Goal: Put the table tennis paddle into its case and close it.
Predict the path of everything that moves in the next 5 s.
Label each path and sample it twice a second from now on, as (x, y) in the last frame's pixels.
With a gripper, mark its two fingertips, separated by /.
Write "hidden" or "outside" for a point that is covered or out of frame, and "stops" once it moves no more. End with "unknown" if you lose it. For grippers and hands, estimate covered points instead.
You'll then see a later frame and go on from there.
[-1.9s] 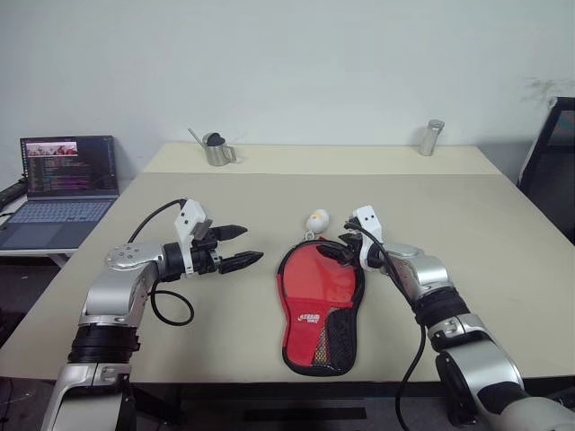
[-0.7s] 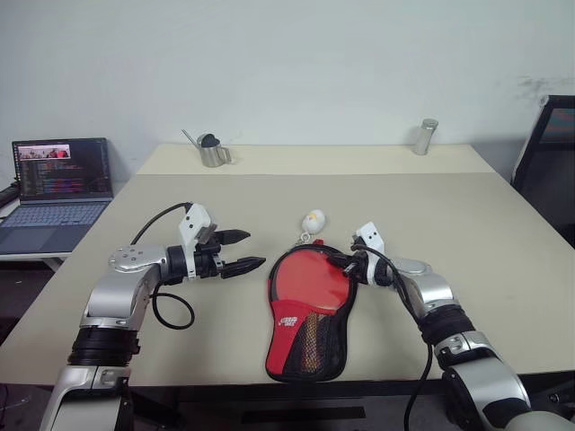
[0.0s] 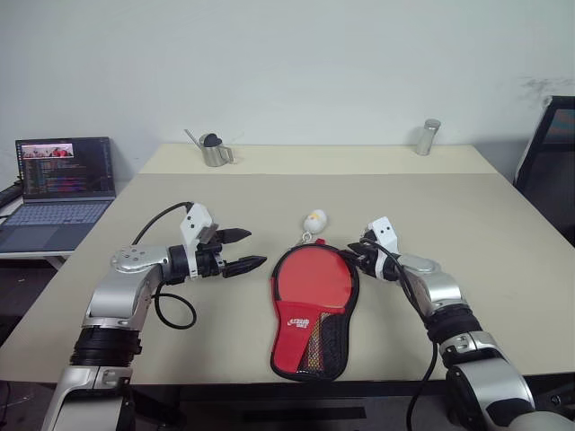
red and black paddle case: (314, 311) (314, 311) (315, 311) (315, 322) stops
left gripper: (252, 233)/(268, 259) (256, 237)/(271, 263) (258, 242)/(272, 268) (259, 243)/(273, 269) (262, 243)/(276, 270) (291, 261)/(303, 290) (297, 265)/(309, 295) (296, 267)/(308, 297) (292, 272)/(306, 303) (300, 267)/(315, 296) (306, 266)/(317, 297)
right gripper: (337, 252)/(347, 245) (335, 260)/(340, 256) (340, 260)/(343, 256) (339, 265)/(343, 262) (339, 266)/(348, 262) (330, 231)/(342, 229) (306, 215)/(327, 210) (299, 228)/(321, 217) (304, 235)/(317, 226) (310, 231)/(321, 224) (315, 228)/(326, 222)

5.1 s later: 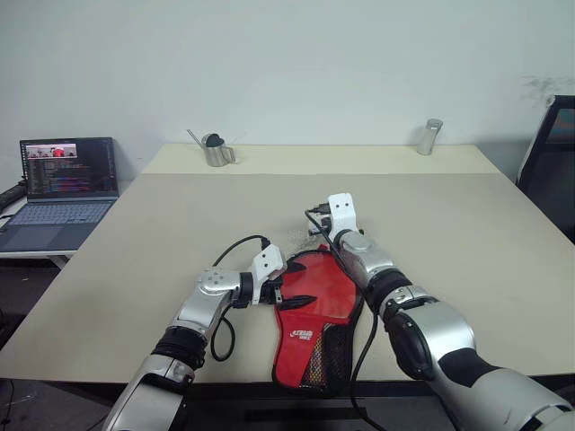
red and black paddle case: (318, 321) (317, 321) (316, 321) (315, 322) (315, 322) (315, 322) (318, 320) (320, 319) (324, 319) (327, 320) (331, 321)
white plush zipper charm: (320, 225) (318, 228) (317, 228) (314, 226) (316, 227) (319, 226) (338, 224) (358, 222) (378, 252) (390, 286) (397, 311)
left gripper: (306, 267)/(317, 298) (306, 268)/(317, 299) (305, 268)/(315, 299) (302, 269)/(314, 300) (301, 272)/(313, 304) (300, 274)/(313, 306) (303, 275)/(315, 305) (304, 272)/(315, 302) (306, 268)/(319, 298) (310, 265)/(323, 294) (313, 263)/(326, 291)
right gripper: (316, 227)/(327, 222) (334, 222)/(349, 212) (305, 219)/(329, 211) (300, 234)/(322, 222) (308, 234)/(321, 225) (314, 233)/(323, 225) (332, 230)/(342, 224) (353, 226)/(363, 221) (373, 259)/(385, 250) (387, 296)/(400, 284) (394, 320)/(409, 305)

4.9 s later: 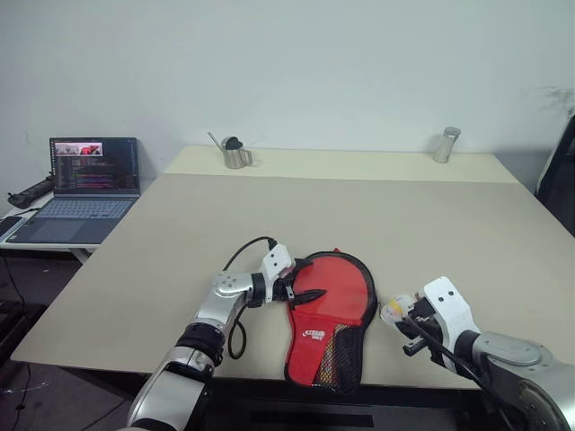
white plush zipper charm: (398, 310) (395, 318) (395, 320) (394, 318) (394, 317) (394, 316) (394, 314) (400, 332) (405, 372) (406, 413) (394, 408)
left gripper: (313, 263)/(326, 291) (314, 262)/(328, 291) (324, 260)/(336, 291) (338, 254)/(347, 287) (344, 262)/(351, 295) (348, 266)/(355, 298) (351, 269)/(358, 302) (353, 271)/(359, 304) (359, 272)/(364, 306) (363, 272)/(369, 305) (350, 263)/(358, 295)
right gripper: (395, 321)/(410, 306) (388, 312)/(405, 302) (391, 312)/(408, 295) (395, 319)/(412, 292) (393, 320)/(407, 292) (392, 320)/(400, 299) (392, 320)/(394, 305) (400, 340)/(401, 324) (409, 381)/(409, 363) (414, 415)/(413, 394) (402, 368)/(404, 347)

